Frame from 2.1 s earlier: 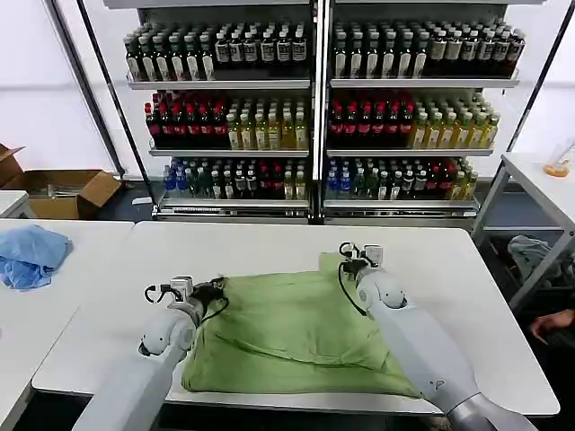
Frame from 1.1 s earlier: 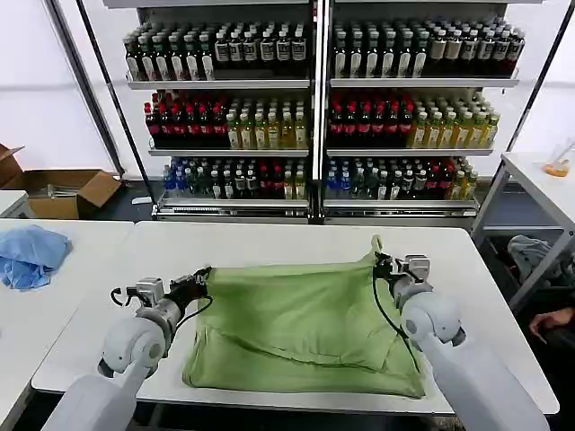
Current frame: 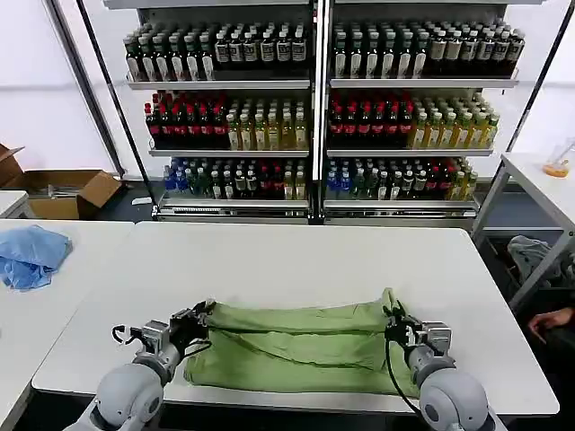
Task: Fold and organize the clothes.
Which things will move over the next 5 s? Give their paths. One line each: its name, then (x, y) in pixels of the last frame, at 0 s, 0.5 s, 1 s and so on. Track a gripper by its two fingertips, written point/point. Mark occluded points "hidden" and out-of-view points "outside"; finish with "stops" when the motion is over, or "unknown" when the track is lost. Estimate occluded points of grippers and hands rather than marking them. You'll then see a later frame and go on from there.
green shirt: (302, 348) (302, 348) (303, 348) (305, 348) (295, 347) (227, 335) (229, 334) (248, 336) (259, 338) stops
robot's left gripper: (197, 298)/(226, 305) (191, 300)/(221, 304) (208, 322)/(216, 322) (212, 330)/(213, 330) (194, 324)/(195, 324) (126, 289)/(128, 289) (171, 274)/(172, 274) (242, 287)/(243, 287) (273, 298)/(297, 292) (266, 298)/(291, 293) (199, 305)/(228, 303)
robot's right gripper: (373, 312)/(403, 310) (381, 322)/(412, 320) (389, 324)/(421, 322) (393, 322)/(425, 320) (395, 317)/(427, 315) (393, 315)/(425, 312) (393, 313)/(425, 310) (392, 312)/(423, 308) (395, 310)/(426, 306) stops

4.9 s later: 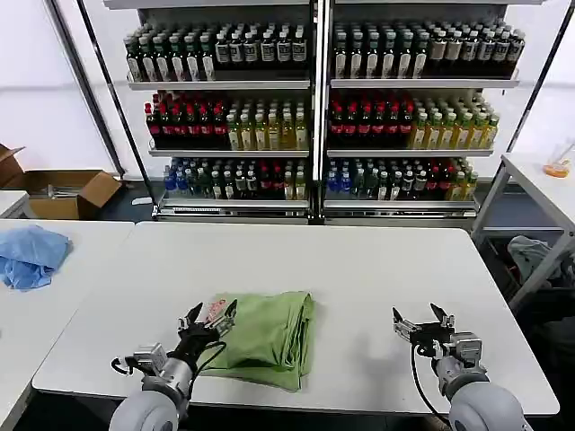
green shirt: (256, 339) (256, 339) (256, 339) (260, 339) (233, 325) (183, 302) (199, 297) (257, 295) (280, 295) stops
robot's left gripper: (205, 301)/(234, 298) (197, 317)/(225, 313) (215, 317)/(228, 313) (225, 320)/(226, 320) (203, 294)/(203, 294) (136, 250)/(136, 250) (229, 279)/(229, 279) (295, 273)/(323, 284) (305, 257)/(334, 264) (233, 252)/(264, 253) (182, 262)/(215, 260)
robot's right gripper: (396, 309)/(428, 306) (395, 311)/(428, 307) (397, 311)/(429, 307) (399, 309)/(431, 305) (400, 306)/(432, 302) (397, 305)/(429, 301) (402, 307)/(435, 304) (408, 306)/(442, 303) (400, 300)/(433, 297) (350, 285)/(378, 286) (326, 286)/(326, 286)

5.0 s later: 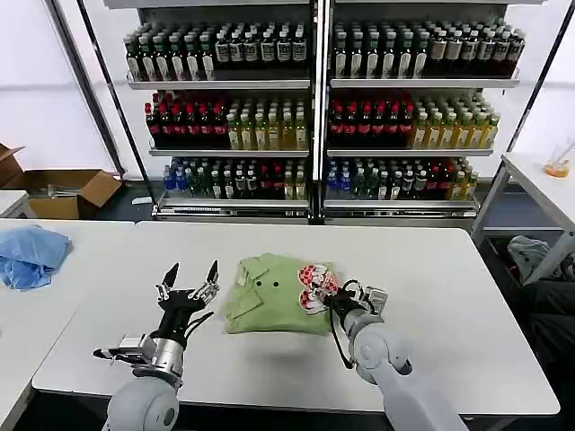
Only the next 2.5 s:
green shirt: (281, 295) (278, 295) (297, 293) stops
robot's left gripper: (182, 262)/(215, 260) (170, 268)/(204, 265) (171, 275)/(204, 272) (173, 281)/(207, 279) (164, 282)/(199, 282) (158, 285)/(194, 286)
robot's right gripper: (326, 286)/(326, 286) (324, 284)/(324, 284) (332, 277)/(357, 280) (362, 266)/(392, 264) (384, 279)/(419, 277) (393, 284)/(431, 281)

